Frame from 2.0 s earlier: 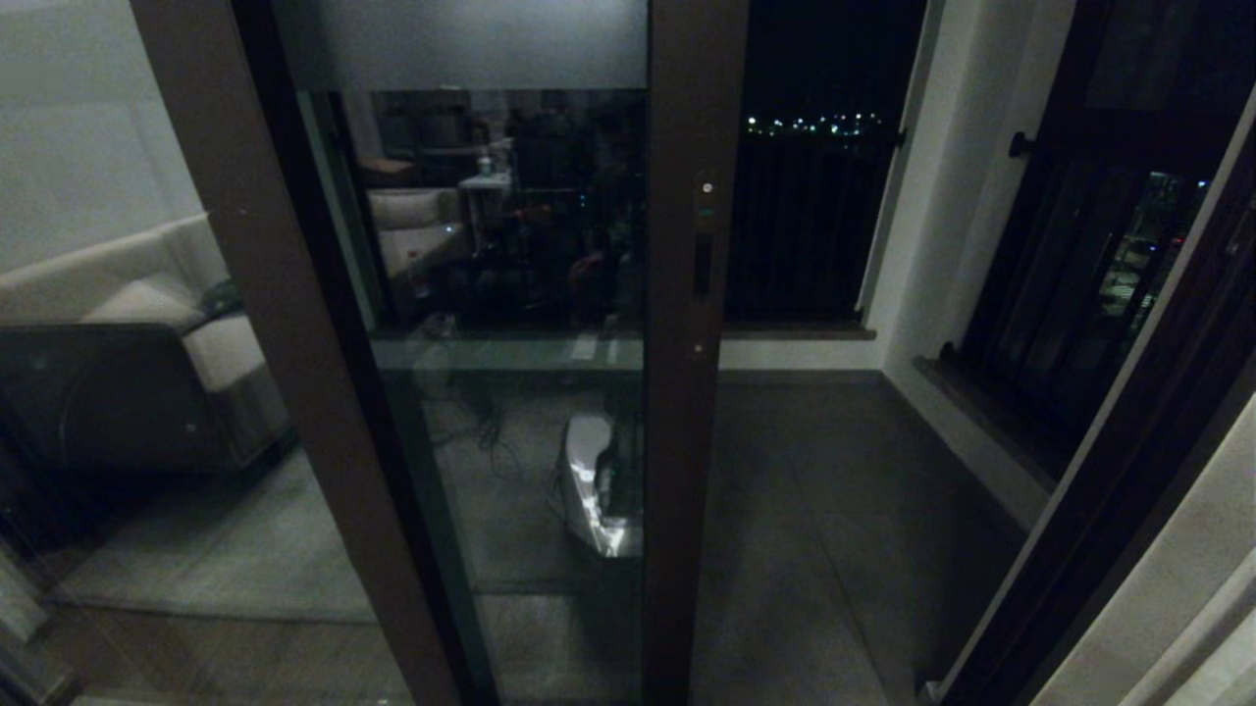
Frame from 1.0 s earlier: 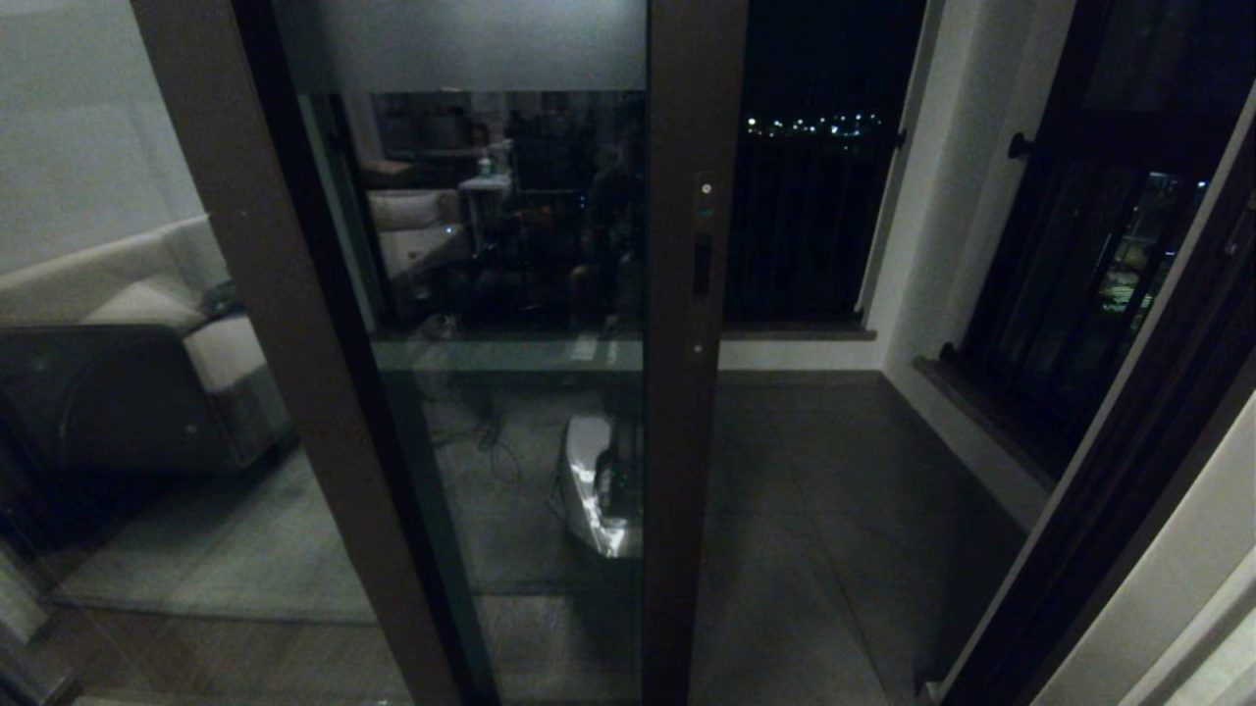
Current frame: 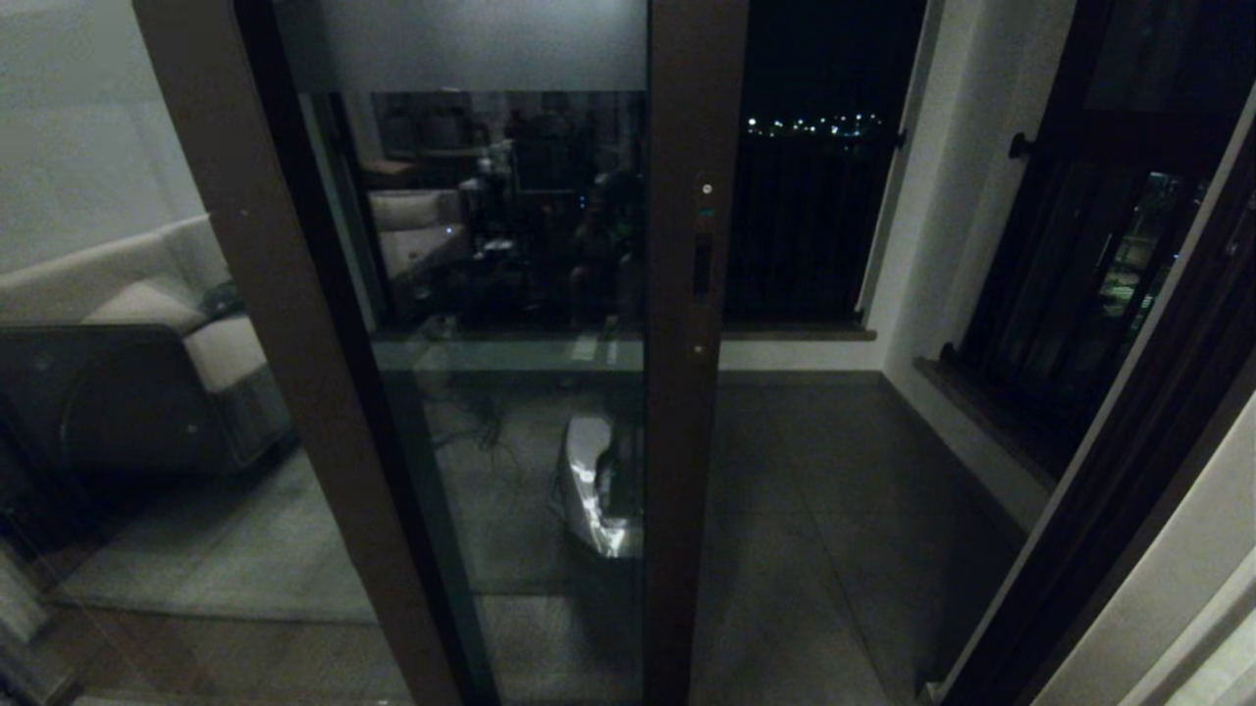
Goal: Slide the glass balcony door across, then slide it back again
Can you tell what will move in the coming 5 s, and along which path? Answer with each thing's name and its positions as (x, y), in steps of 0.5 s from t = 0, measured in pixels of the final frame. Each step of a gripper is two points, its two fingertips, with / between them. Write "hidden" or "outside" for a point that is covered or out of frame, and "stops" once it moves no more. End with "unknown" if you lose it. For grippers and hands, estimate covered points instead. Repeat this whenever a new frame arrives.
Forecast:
robot's left gripper: outside/(4, 655) (220, 292)/(223, 294) (634, 100)/(638, 99) (799, 154)/(804, 153) (822, 215)/(826, 215) (772, 250)/(776, 250) (730, 249)/(733, 249) (712, 249)/(715, 249) (694, 244)/(697, 244) (728, 274)/(731, 275) (792, 246)/(796, 247)

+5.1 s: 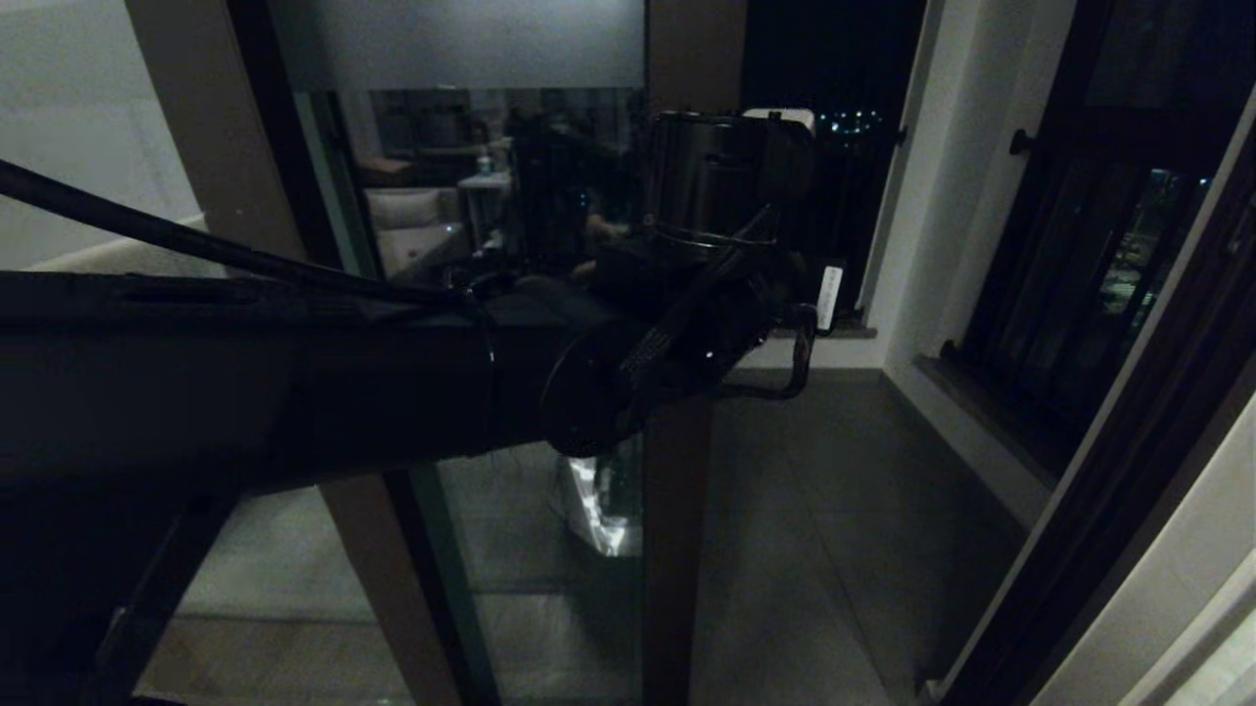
sliding glass door: (526, 329) (526, 329) (523, 329) (520, 329) (516, 329) (506, 329) (496, 329) (488, 329) (478, 329) (465, 329) (454, 329)
robot's left gripper: (797, 237)/(801, 238) (786, 265)/(790, 266) (730, 261)/(733, 262) (711, 258)/(714, 259) (694, 256)/(697, 257) (685, 252)/(689, 252) (666, 255)/(669, 255) (650, 249)/(653, 249) (625, 252)/(628, 252) (609, 251)/(612, 251) (580, 252)/(582, 252)

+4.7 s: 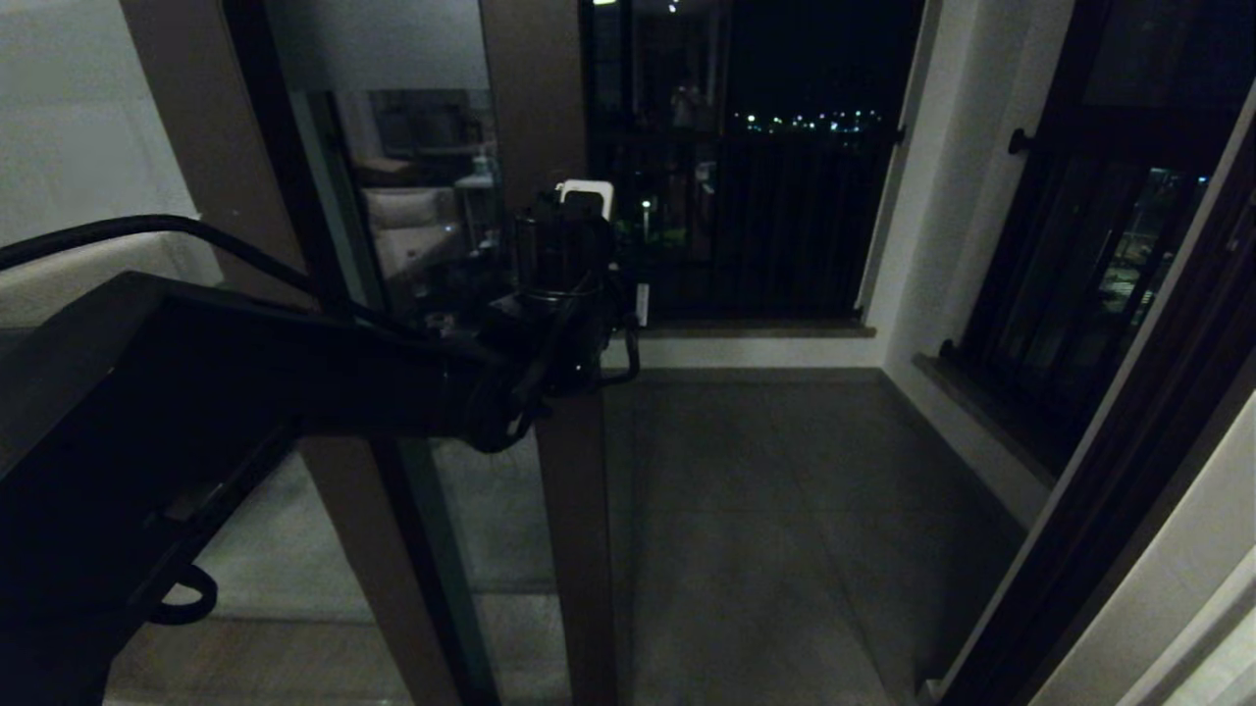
sliding glass door: (461, 329) (450, 329) (440, 329) (432, 330) (422, 331) (410, 331) (405, 331) (400, 332) (395, 333) stops
robot's left gripper: (599, 254)/(602, 254) (573, 251)/(576, 251) (557, 248)/(559, 248) (540, 249)/(543, 249) (515, 253)/(518, 253) (500, 258)/(503, 258) (486, 258)/(489, 258) (468, 262)/(471, 262) (463, 263)/(466, 263) stops

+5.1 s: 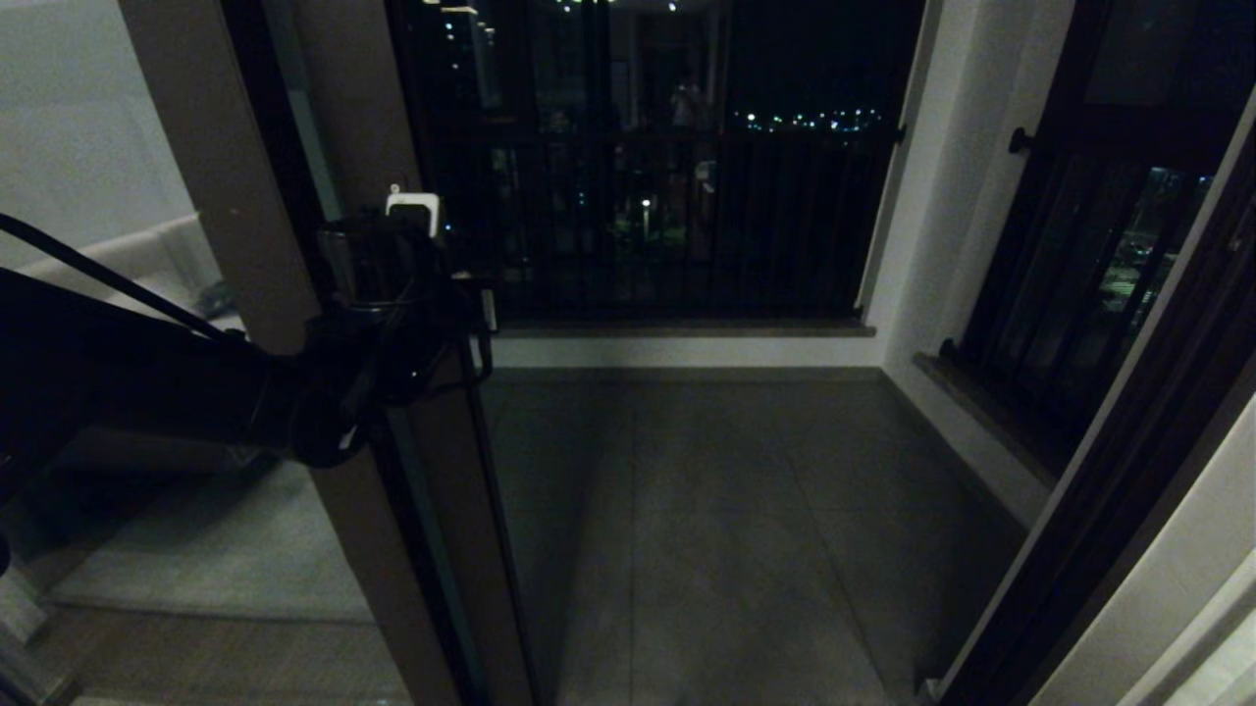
robot's left gripper: (452, 264)/(455, 264) (445, 265)/(447, 265) (440, 266)/(443, 266) (435, 266)/(438, 266) (433, 266)/(436, 266) (441, 258)/(444, 258) (343, 302)/(347, 302) outside outside outside outside

